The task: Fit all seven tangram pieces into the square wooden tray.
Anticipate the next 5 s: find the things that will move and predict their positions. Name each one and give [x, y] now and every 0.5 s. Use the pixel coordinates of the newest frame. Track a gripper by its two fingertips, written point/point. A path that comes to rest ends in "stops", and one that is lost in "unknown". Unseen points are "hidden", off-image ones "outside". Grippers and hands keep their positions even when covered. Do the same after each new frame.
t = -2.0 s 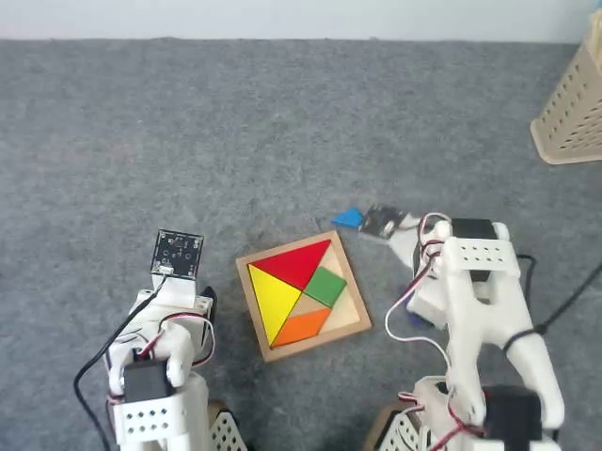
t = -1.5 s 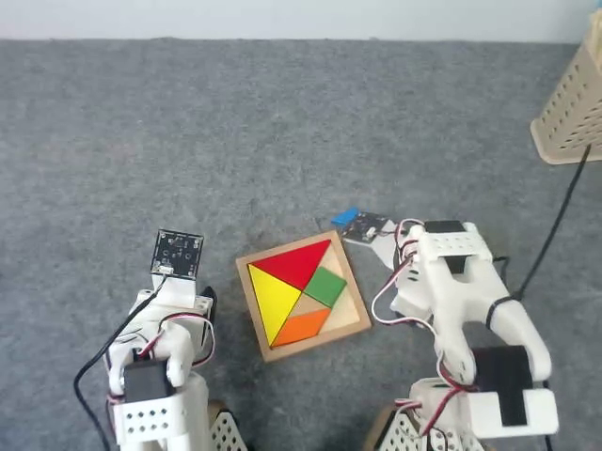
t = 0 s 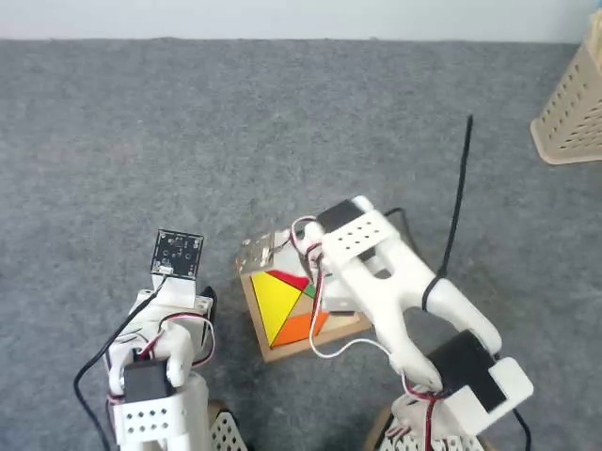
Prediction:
purple triangle piece: hidden [322, 296] [335, 306] [339, 309] stops
small blue triangle piece: hidden hidden hidden hidden hidden hidden [352, 220] [352, 220] [352, 221] [352, 222] [339, 212]
right gripper: [333, 303]/[335, 276] [333, 307]/[320, 284] [344, 315]/[327, 294] [343, 279]/[345, 258] [342, 247]/[359, 226] [342, 231]/[362, 213] [343, 222]/[363, 206] [344, 225]/[362, 207] [346, 227]/[361, 209] [347, 229]/[360, 211] [343, 221]/[356, 203]

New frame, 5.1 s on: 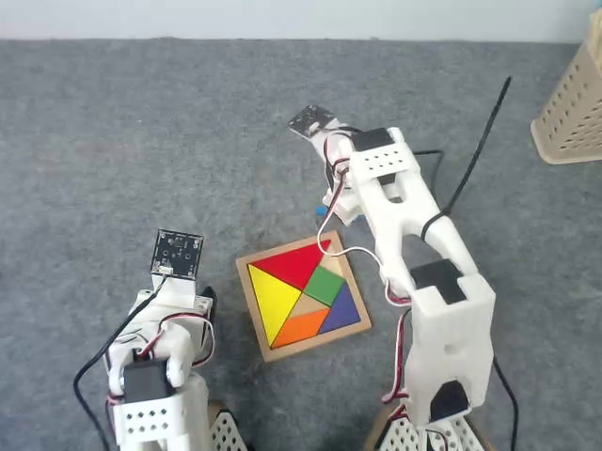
small blue triangle piece: [337, 210] [337, 210] [339, 220] [339, 220] [339, 220] [344, 228] [389, 228] [399, 229] stops
right gripper: [342, 219]/[356, 202] [341, 218]/[356, 202] [332, 223]/[347, 206] [335, 228]/[349, 210] [332, 224]/[346, 208] [337, 234]/[348, 217] [383, 232]/[396, 217] [391, 233]/[406, 220] [391, 236]/[409, 225] stops

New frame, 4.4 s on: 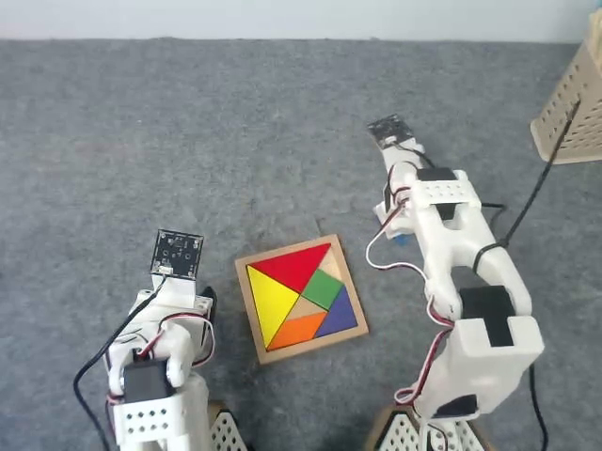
right gripper: [392, 235]/[410, 225] [393, 236]/[410, 226] [393, 236]/[411, 227] [393, 237]/[411, 228] [384, 241]/[402, 231] [376, 249]/[394, 240] [365, 258]/[382, 248] [341, 264]/[358, 253] [339, 264]/[356, 253] [334, 268]/[351, 256] [333, 269]/[350, 257]

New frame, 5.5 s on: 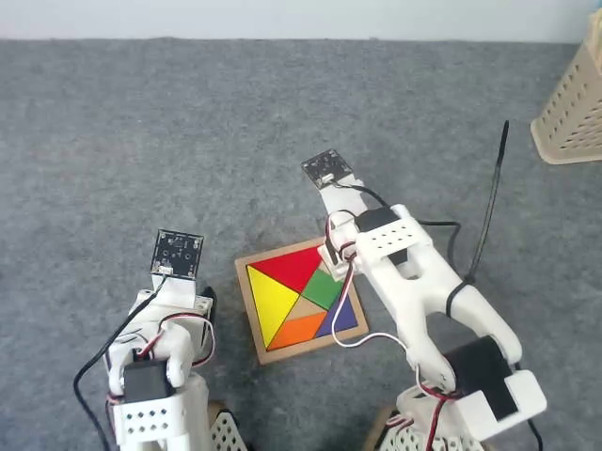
right gripper: [333, 270]/[350, 258] [328, 274]/[345, 261] [322, 278]/[340, 264] [321, 277]/[339, 263] [326, 269]/[344, 257] [352, 257]/[369, 248] [371, 269]/[383, 264] [377, 262]/[387, 258] [403, 304]/[412, 301] [408, 312]/[418, 309] [408, 312]/[418, 309]

